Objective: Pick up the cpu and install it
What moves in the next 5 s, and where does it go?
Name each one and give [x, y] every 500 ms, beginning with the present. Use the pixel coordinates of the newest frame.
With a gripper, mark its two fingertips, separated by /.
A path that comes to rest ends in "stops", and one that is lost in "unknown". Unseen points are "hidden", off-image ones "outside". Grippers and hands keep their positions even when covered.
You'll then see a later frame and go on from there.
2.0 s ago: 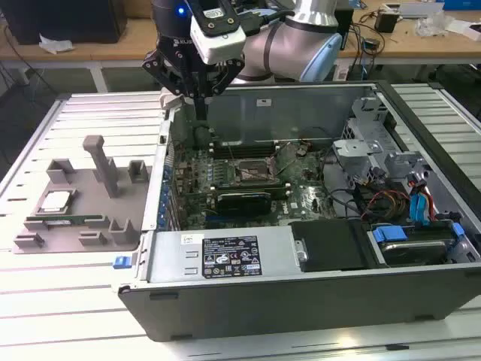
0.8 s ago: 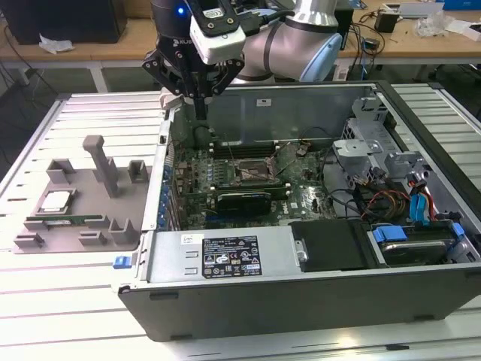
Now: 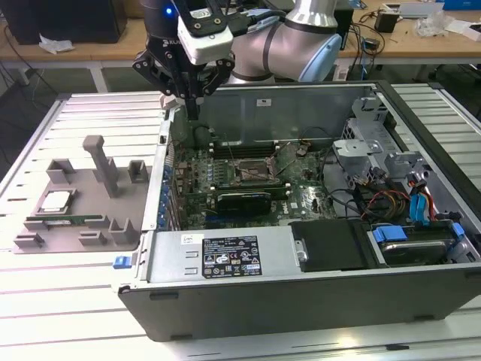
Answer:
gripper: [196, 117]/[195, 117] [192, 117]/[191, 117] [187, 118]/[187, 118] [181, 118]/[181, 118] [174, 118]/[174, 118] [165, 118]/[165, 118] [158, 118]/[158, 118] [149, 118]/[148, 118] [141, 118]/[141, 118] [131, 118]/[131, 118] [120, 119]/[120, 119]

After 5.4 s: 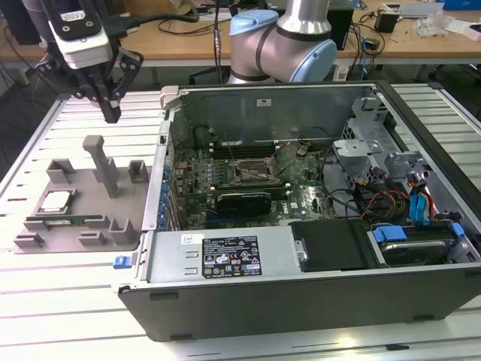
gripper: [113, 119]/[112, 119] [102, 119]/[101, 119] [91, 119]/[91, 119] [81, 119]/[80, 119] [69, 120]/[69, 120] [60, 123]/[59, 123] [55, 127]/[55, 127] [53, 132]/[53, 132] [53, 138]/[53, 138] [50, 145]/[50, 145] [49, 149]/[49, 149]

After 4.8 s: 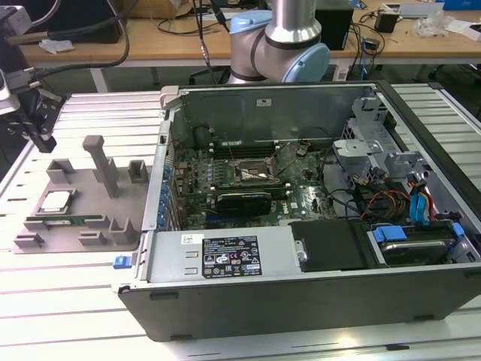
gripper: [49, 147]/[49, 147] [50, 150]/[50, 150] [54, 151]/[53, 151] [55, 151]/[55, 151] [55, 150]/[55, 150] [54, 150]/[54, 150] [54, 150]/[54, 150] [53, 150]/[53, 150] [52, 152]/[51, 152] [46, 155]/[45, 155] [42, 158]/[42, 158]

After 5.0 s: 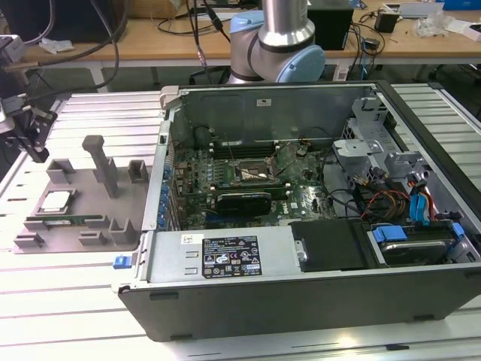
gripper: [42, 158]/[42, 158] [42, 163]/[42, 163] [42, 171]/[42, 171] [42, 180]/[42, 180] [44, 184]/[44, 184] [48, 190]/[48, 190] [51, 195]/[51, 195] [51, 198]/[51, 198] [53, 198]/[53, 198] [54, 198]/[54, 198] [58, 198]/[50, 198]

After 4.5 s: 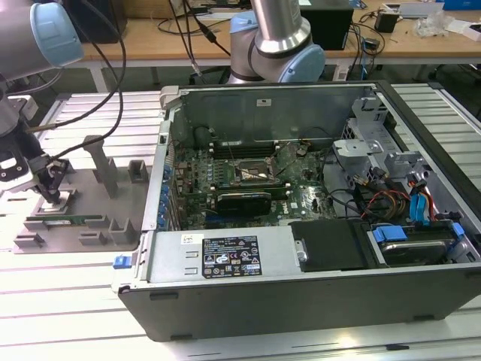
gripper: [54, 198]/[54, 198] [58, 198]/[50, 198] [64, 197]/[43, 198] stops

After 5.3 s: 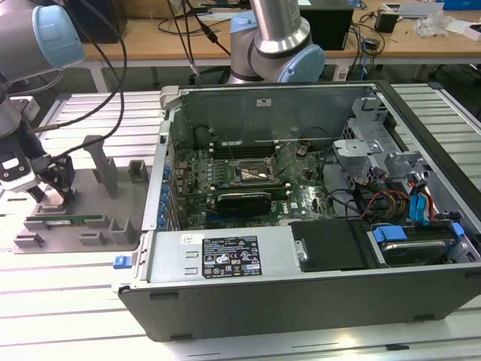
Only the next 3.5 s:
square silver CPU: [54, 198] [52, 195] [49, 192] [45, 188] [41, 182] [37, 176] [33, 169] [29, 163]
gripper: [66, 196]/[43, 197] [65, 194]/[41, 195] [63, 191]/[39, 192] [59, 184]/[34, 185] [55, 179]/[30, 180] [51, 173]/[26, 174] [48, 167]/[21, 168] [43, 160]/[16, 161]

